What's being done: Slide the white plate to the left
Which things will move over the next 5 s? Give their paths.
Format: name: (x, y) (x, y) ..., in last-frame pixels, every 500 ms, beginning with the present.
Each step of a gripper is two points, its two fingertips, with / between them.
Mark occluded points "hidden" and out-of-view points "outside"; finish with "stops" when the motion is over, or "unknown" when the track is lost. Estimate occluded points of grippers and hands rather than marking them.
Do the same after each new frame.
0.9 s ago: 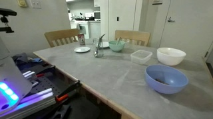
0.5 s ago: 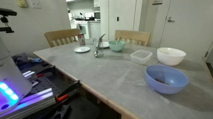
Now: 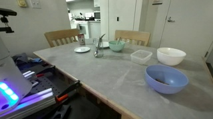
gripper: outside outside (85, 11)/(76, 9) (89, 28)/(81, 26) (90, 32)/(82, 30) (82, 35)/(74, 32) (78, 39)/(74, 38) (82, 42)/(82, 42) (87, 45)/(87, 45) (91, 47)/(91, 47) (91, 49)/(91, 49)

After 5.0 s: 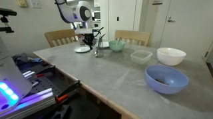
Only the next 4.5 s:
small white plate: (82, 50) (82, 50) (80, 49) (77, 49) (74, 49) (72, 48) (68, 48) (66, 47) stops
gripper: (91, 49)/(91, 49) (92, 50)/(92, 50) (88, 51)/(88, 51) (85, 51)/(85, 51) (81, 51)/(81, 51) (78, 49)/(77, 49) (74, 49)/(74, 49) (72, 49)/(72, 49) (73, 48)/(73, 48) (81, 46)/(77, 45)

